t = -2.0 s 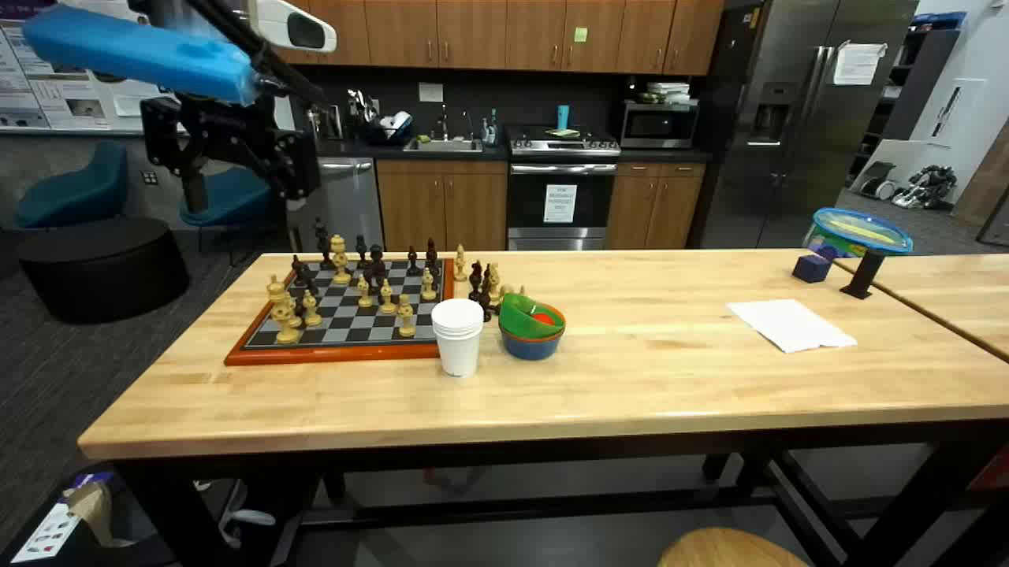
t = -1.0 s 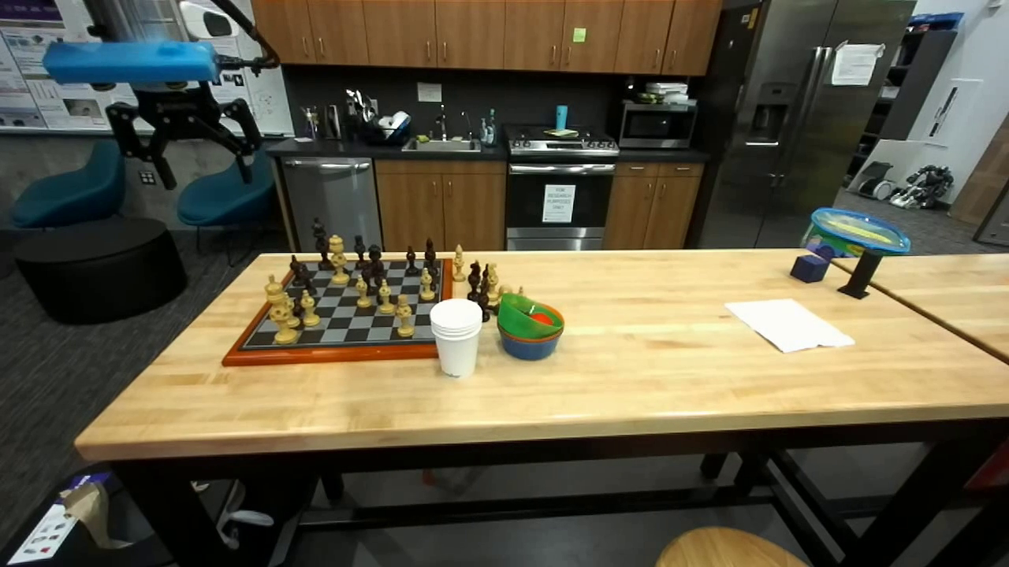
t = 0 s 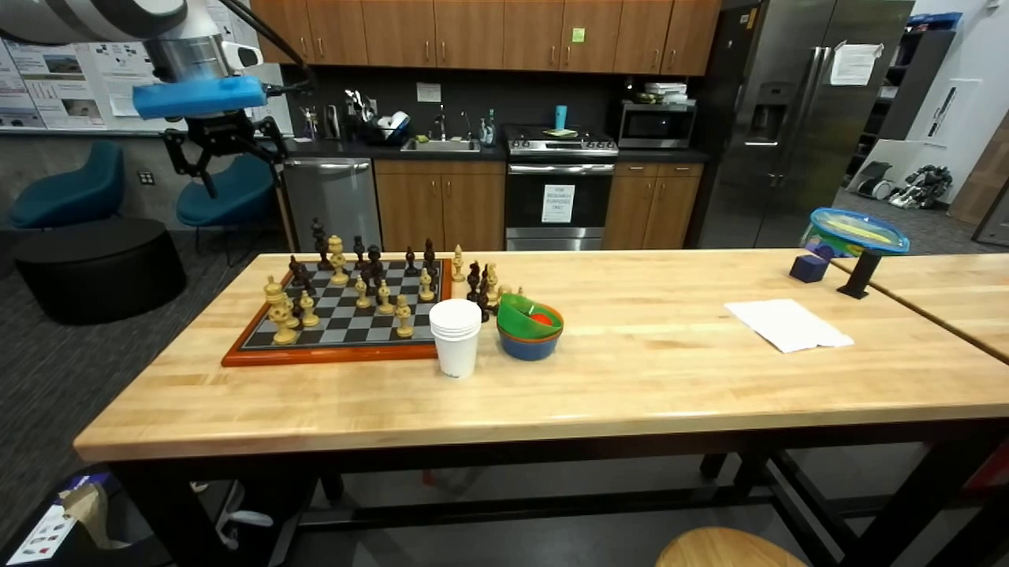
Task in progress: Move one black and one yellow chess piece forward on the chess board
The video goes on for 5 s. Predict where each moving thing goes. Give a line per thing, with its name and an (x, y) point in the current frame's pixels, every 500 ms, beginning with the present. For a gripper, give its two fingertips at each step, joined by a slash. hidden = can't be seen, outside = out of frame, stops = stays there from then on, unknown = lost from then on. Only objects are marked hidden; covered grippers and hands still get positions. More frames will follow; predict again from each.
gripper: (279, 189)/(221, 199) (317, 198)/(269, 209) (349, 195)/(307, 205) (353, 195)/(311, 205) (360, 207)/(319, 216) (366, 219)/(327, 227) (373, 227)/(333, 234) (373, 231)/(334, 237) (374, 236)/(335, 240) (368, 243)/(346, 245) (362, 238)/(354, 239)

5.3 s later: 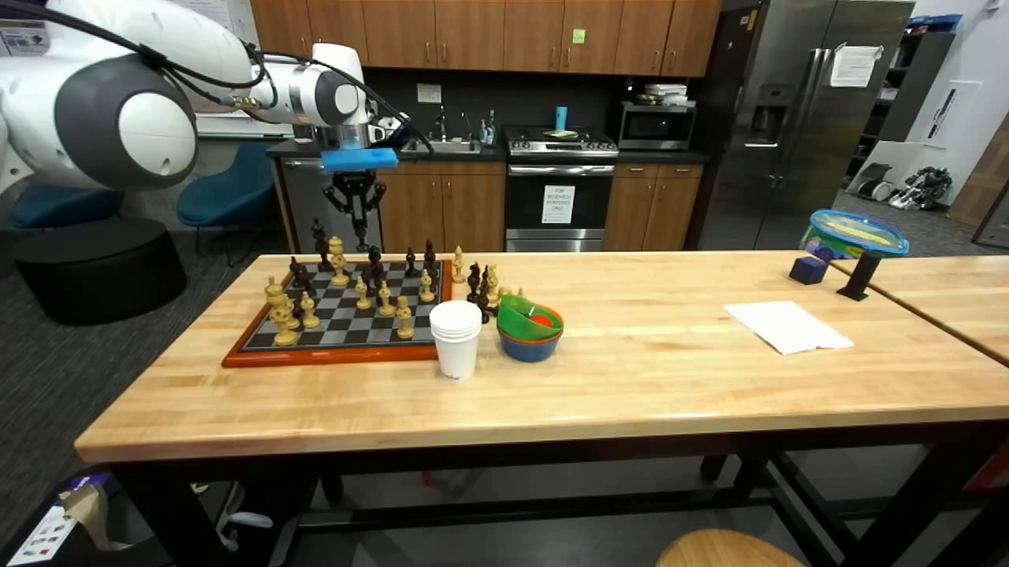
black chess piece: (361, 235) (361, 225) (360, 219) (350, 244) (346, 243) (341, 242) (341, 244) (346, 248) (350, 252) (351, 257) (352, 261)
gripper: (364, 227)/(356, 228) (370, 207)/(361, 208) (362, 207)/(353, 208) (353, 234)/(344, 234) (351, 239)/(342, 239) (347, 231)/(337, 232) (344, 232)/(335, 233) (350, 237)/(341, 237) (354, 242)/(345, 243) (353, 246)/(345, 246) (356, 251)/(347, 251)

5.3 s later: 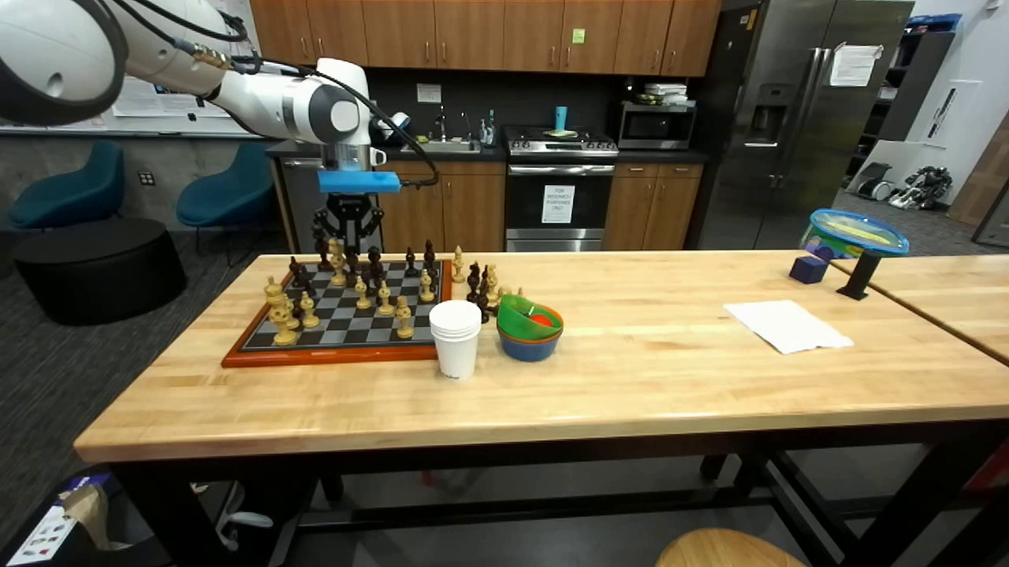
gripper: (357, 254)/(348, 255) (359, 256)/(351, 257) (365, 256)/(349, 257) (371, 252)/(349, 254) (374, 235)/(345, 238) (357, 193)/(307, 196) (327, 170)/(271, 173) (328, 173)/(272, 176) (328, 173)/(272, 176) (326, 176)/(271, 178) (312, 188)/(260, 191)

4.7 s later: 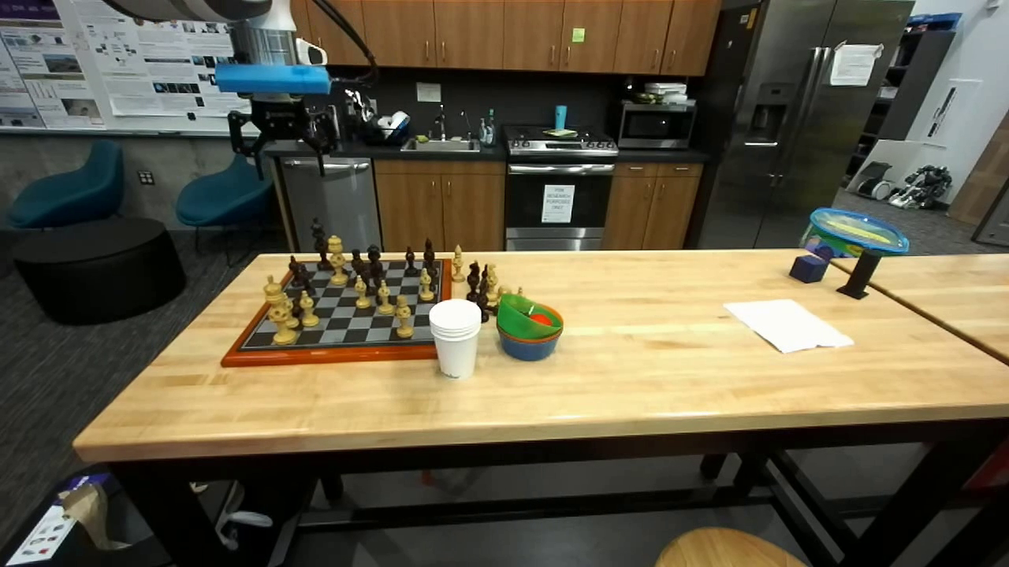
gripper: (322, 178)/(268, 181) (309, 193)/(259, 197) (309, 208)/(261, 212) (312, 218)/(265, 222) (317, 226)/(271, 231) (324, 233)/(278, 238) (331, 239)/(287, 244) (339, 242)/(295, 247) (345, 243)/(302, 249) stops

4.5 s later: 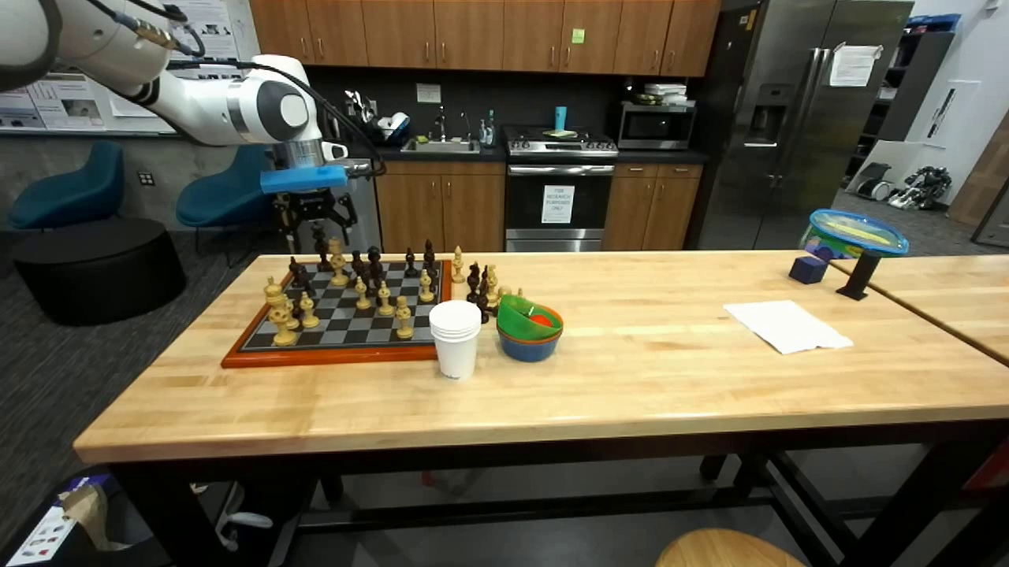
gripper: (347, 244)/(304, 250) (350, 243)/(307, 249) (350, 244)/(307, 250) (346, 240)/(302, 245) (330, 241)/(282, 244) (320, 247)/(272, 249) (322, 245)/(274, 248) (330, 244)/(283, 248) (341, 249)/(297, 254) (350, 248)/(308, 253) (344, 254)/(322, 257)

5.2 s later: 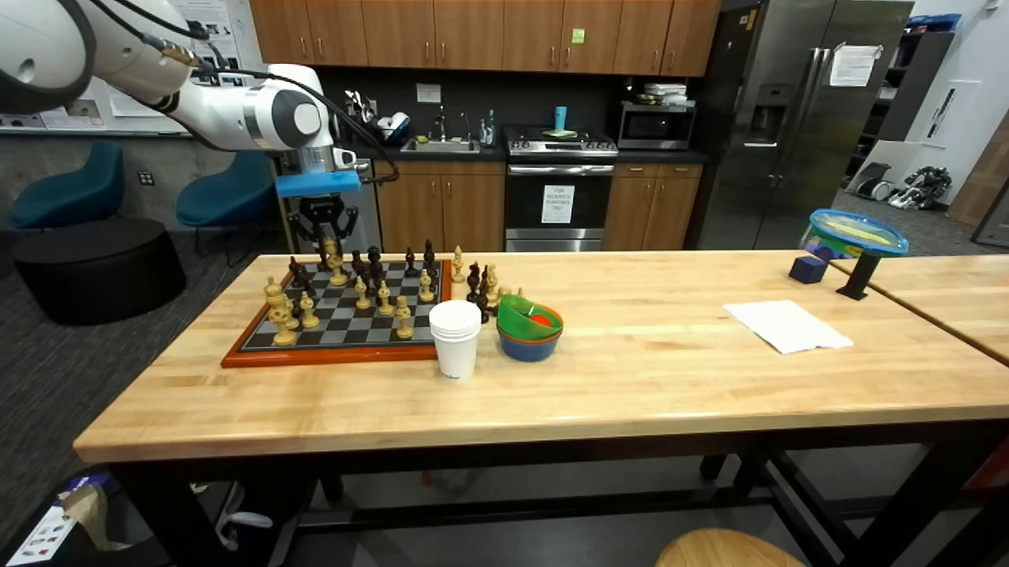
tall yellow chess piece: (334, 261) (334, 263) (332, 265) (325, 269) (316, 279) (312, 286) stops
gripper: (341, 255)/(327, 257) (342, 255)/(328, 257) (340, 258)/(325, 260) (333, 259)/(317, 261) (322, 271)/(306, 272) (320, 278)/(304, 279) (320, 279)/(303, 280) (323, 281)/(307, 281) (323, 280)/(307, 281) (327, 279)/(308, 280) (339, 273)/(297, 275)

